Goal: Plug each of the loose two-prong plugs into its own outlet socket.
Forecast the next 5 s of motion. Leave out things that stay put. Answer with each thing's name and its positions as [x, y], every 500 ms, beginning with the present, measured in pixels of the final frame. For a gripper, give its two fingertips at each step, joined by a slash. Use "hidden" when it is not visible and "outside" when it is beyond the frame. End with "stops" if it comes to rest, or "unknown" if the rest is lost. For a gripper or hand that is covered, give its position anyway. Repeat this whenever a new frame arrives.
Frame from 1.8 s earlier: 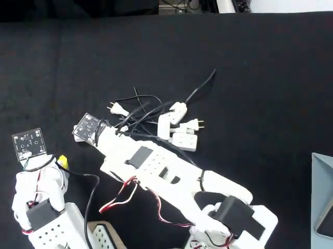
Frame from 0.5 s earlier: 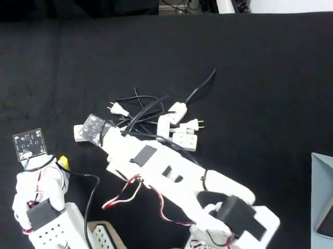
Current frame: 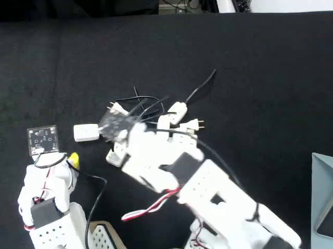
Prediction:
white outlet socket with inserted plug: [118, 153] [118, 153] [118, 153] [113, 143] [109, 108] [107, 74] [106, 79] [103, 88] stops
white outlet socket with black cord: [163, 128] [163, 128] [163, 128] [163, 128] [163, 128] [163, 128] [163, 128] [163, 128] [163, 128] [162, 129] [151, 131]
white two-prong plug with black cord: [117, 133] [117, 133] [117, 133] [114, 126] [110, 122] [110, 122] [110, 122] [110, 122] hidden hidden hidden
left gripper: [49, 153]/[75, 153] [88, 151]/[115, 161] [102, 151]/[126, 165] [105, 146]/[118, 155] [101, 116]/[114, 122] [100, 82]/[113, 87] [101, 79]/[115, 83] [95, 85]/[120, 89] [127, 101]/[151, 105] [153, 115]/[174, 121] [148, 125]/[162, 132]
right gripper: [128, 157]/[137, 146] [177, 136]/[190, 131] [177, 137]/[191, 132] [177, 137]/[191, 132] [177, 137]/[191, 132] [177, 137]/[191, 132] [177, 139]/[191, 133] [177, 139]/[191, 133] [203, 133]/[218, 131] [224, 129]/[239, 129] [224, 129]/[240, 129]

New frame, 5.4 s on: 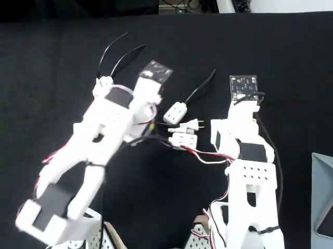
white outlet socket with black cord: [136, 133] [129, 157] [126, 167] [126, 167] [126, 167] [122, 165] [114, 154] [116, 154] stops
left gripper: [137, 125]/[150, 132] [115, 139]/[135, 146] [106, 146]/[128, 154] [118, 156]/[137, 168] [121, 164]/[140, 177] [117, 161]/[131, 170] [109, 145]/[126, 153] [102, 144]/[120, 151] [95, 143]/[114, 149] [99, 144]/[118, 151] [109, 146]/[129, 155]
right gripper: [222, 129]/[238, 129] [218, 129]/[234, 128] [216, 129]/[232, 128] [216, 129]/[232, 128] stops

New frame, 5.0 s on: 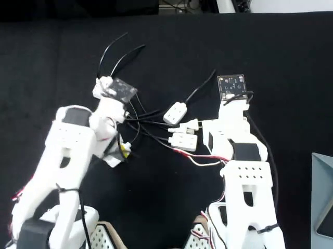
white outlet socket with black cord: [117, 155] [112, 149] [115, 157] hidden hidden hidden [107, 147] [105, 146] [107, 148] stops
left gripper: [109, 146]/[129, 155] [107, 145]/[120, 154] [114, 150]/[127, 158] [115, 160]/[128, 168] [117, 171]/[130, 178] [107, 155]/[121, 161] [99, 144]/[113, 149] [98, 142]/[113, 148] [101, 143]/[119, 154] [101, 143]/[115, 154] [100, 141]/[121, 149]

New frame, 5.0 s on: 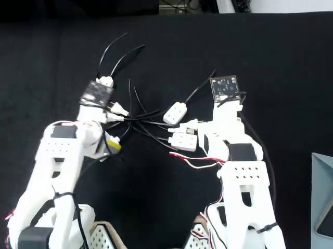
white outlet socket with black cord: [184, 141] [184, 141] [184, 141] [183, 139] [182, 150] [181, 152] [181, 153] [182, 160] [183, 166] stops
white two-prong plug with black cord: [182, 130] [182, 130] [182, 130] hidden hidden hidden hidden hidden hidden hidden [188, 114]
left gripper: [100, 141]/[121, 149] [88, 135]/[110, 136] [85, 135]/[106, 135] stops
right gripper: [209, 131]/[224, 129] [183, 135]/[197, 128] [178, 134]/[190, 122] [177, 134]/[190, 121] [179, 140]/[191, 123] [174, 144]/[186, 126] [174, 144]/[186, 126] [180, 146]/[190, 127] [186, 144]/[193, 131] [200, 137]/[206, 129] [190, 124]/[197, 119]

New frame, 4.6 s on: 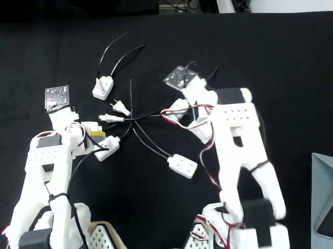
white two-prong plug with black cord: hidden [188, 114] [159, 125] [147, 134] [148, 145] [149, 149] [154, 148] [161, 148] stops
left gripper: [85, 135]/[105, 135] [85, 135]/[105, 135] [87, 129]/[112, 131] [90, 114]/[123, 117] [105, 121]/[141, 124] [116, 128]/[150, 138] [110, 135]/[138, 147] [100, 143]/[122, 154] [101, 146]/[117, 157] [101, 143]/[119, 154] [96, 139]/[113, 144]
right gripper: [203, 135]/[209, 128] [186, 121]/[194, 116] [154, 128]/[163, 123] [141, 137]/[151, 131] [141, 145]/[151, 137] [143, 147]/[152, 139] [148, 149]/[156, 141] [153, 150]/[162, 143] stops

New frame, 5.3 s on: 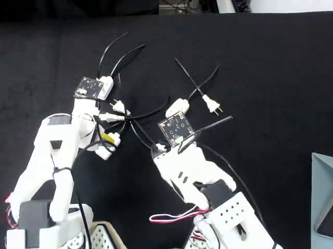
white outlet socket with black cord: [108, 146] hidden hidden hidden hidden [101, 160] [102, 165] [103, 165] [104, 166] [104, 167] [102, 163]
left gripper: [96, 137]/[114, 143] [99, 140]/[114, 146] [101, 142]/[114, 149] [95, 141]/[106, 148] [89, 141]/[102, 147] [92, 145]/[108, 150] [92, 150]/[108, 156] [95, 158]/[112, 167] [95, 161]/[112, 170] [94, 161]/[111, 169] [96, 158]/[112, 166]

